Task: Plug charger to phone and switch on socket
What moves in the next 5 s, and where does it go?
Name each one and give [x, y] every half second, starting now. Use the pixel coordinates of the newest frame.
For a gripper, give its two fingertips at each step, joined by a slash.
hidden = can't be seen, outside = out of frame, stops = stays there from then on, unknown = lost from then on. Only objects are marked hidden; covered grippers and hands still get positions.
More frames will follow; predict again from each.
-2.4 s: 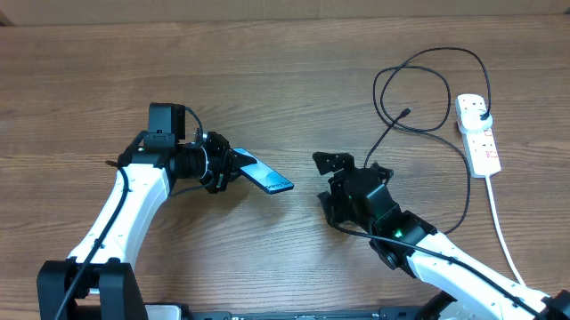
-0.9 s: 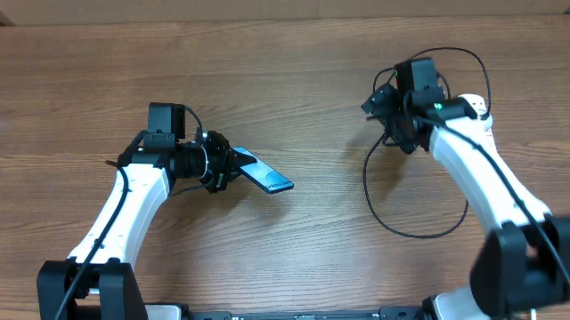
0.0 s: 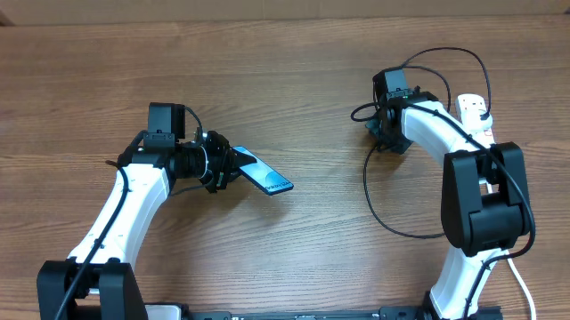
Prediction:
blue-screen Galaxy smartphone: [259, 171] [259, 171] [258, 171] [256, 172] [257, 171] [260, 171] [260, 170] [261, 170] [262, 158] [264, 129] [265, 117]
black charger cable: [422, 132] [421, 134] [420, 137] [420, 140] [420, 140] [420, 140] [419, 140] [418, 140] [417, 141] [415, 144] [409, 148]
robot's left gripper: [253, 163]/[254, 160] [253, 163]/[254, 160] [252, 164]/[254, 159] [250, 164]/[252, 159] [252, 162]/[252, 161] [253, 162]/[254, 161] [255, 162]/[255, 161] [255, 166]/[255, 166] [257, 139]/[257, 138] [265, 109]/[265, 109] [266, 106]/[266, 106]
robot's right gripper: [384, 133]/[392, 139] [383, 151]/[383, 151] [355, 167]/[368, 170] [340, 161]/[379, 173] [363, 150]/[395, 169] [366, 164]/[389, 179] [371, 165]/[379, 170] [371, 164]/[371, 164] [339, 165]/[339, 165] [344, 178]/[344, 178] [317, 212]/[317, 212]

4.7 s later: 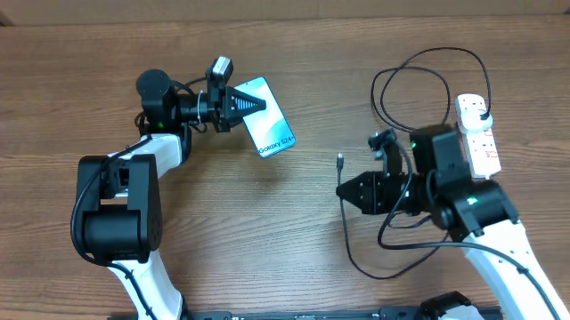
blue-screen Galaxy smartphone: [265, 117] [265, 117] [267, 118] [272, 121] [277, 123] [284, 126] stops
black charger cable: [414, 145] [406, 149] [404, 148] [402, 150] [408, 152] stops
robot's left gripper: [265, 106]/[265, 106] [266, 106]/[266, 106] [269, 108]/[269, 107] [273, 109]/[273, 109] [281, 113]/[281, 113] [286, 115]/[286, 115] stops
robot's right gripper: [339, 193]/[339, 193] [313, 209]/[313, 209] [308, 197]/[308, 197] [294, 208]/[294, 208] [313, 213]/[314, 213] [313, 214]/[313, 214] [313, 207]/[313, 207] [309, 199]/[309, 199] [310, 201]/[310, 201] [308, 204]/[308, 204] [308, 205]/[308, 205]

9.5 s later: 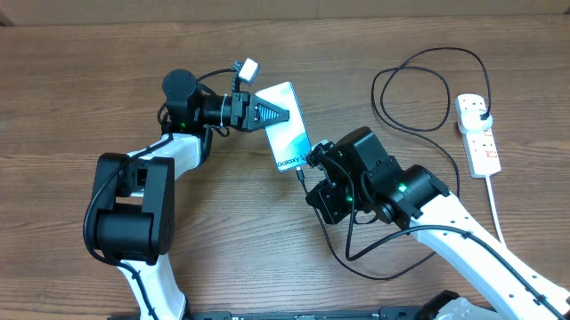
blue-screen Galaxy smartphone: [285, 126] [286, 127] [286, 127] [286, 127] [286, 127] [286, 125] [287, 126] [286, 125] [284, 119] [304, 113] [358, 110]
black charger cable: [408, 148] [408, 148] [408, 149] [408, 149] [408, 148] [408, 148] [408, 148] [408, 147] [407, 147] [411, 146] [421, 146]
robot's left gripper: [289, 116]/[289, 116] [290, 117]/[290, 117] [290, 117]/[290, 117] [290, 117]/[290, 117] [290, 117]/[290, 117] [290, 116]/[290, 116] [290, 116]/[290, 116] [290, 116]/[290, 116] [287, 108]/[287, 108] [307, 108]/[307, 108] [367, 95]/[367, 95]
robot's right gripper: [310, 199]/[310, 199] [311, 200]/[311, 200] [312, 202]/[312, 202] [311, 201]/[312, 201] [311, 197]/[311, 197] [304, 188]/[308, 184] [296, 200]/[312, 187] [300, 183]/[305, 180] [297, 170]/[298, 170] [282, 156]/[325, 128] [399, 191]/[457, 160]

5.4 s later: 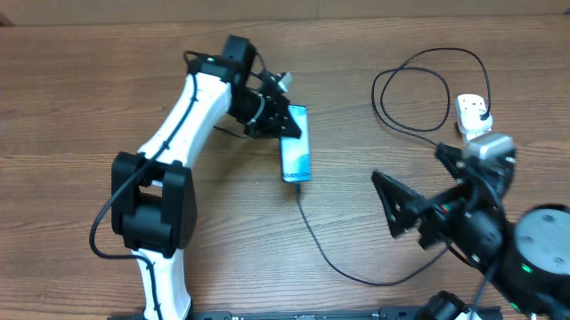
blue-screen Galaxy smartphone: [295, 143] [297, 159] [296, 165] [296, 164] stops
robot's left gripper: [299, 133]/[299, 133] [304, 156]/[304, 156] [294, 158]/[302, 156] [285, 154]/[305, 151] [279, 151]/[309, 146] [239, 143]/[276, 142] [142, 90]/[203, 90] [128, 92]/[192, 91] [124, 94]/[189, 91] [109, 100]/[179, 97] [81, 119]/[157, 113]
robot's right gripper: [377, 173]/[433, 148] [330, 150]/[382, 140] [323, 134]/[375, 125] [307, 106]/[359, 101] [318, 93]/[372, 94] [481, 117]/[488, 124] [511, 148]/[511, 148] [507, 130]/[507, 130] [493, 130]/[493, 130] [488, 132]/[488, 132] [487, 132]/[487, 132]

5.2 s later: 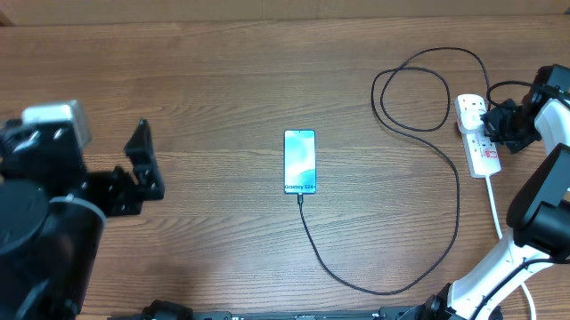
robot's left gripper: [66, 132]/[145, 125] outside/[82, 183] outside/[87, 317] outside outside outside outside [89, 207]/[151, 198] [128, 184]/[178, 179] [137, 189]/[184, 183] [141, 191]/[186, 185]
robot's right gripper: [486, 132]/[486, 132] [485, 134]/[485, 134] [487, 121]/[487, 121] outside outside [562, 173]/[562, 173] [555, 287]/[559, 283] outside outside outside outside

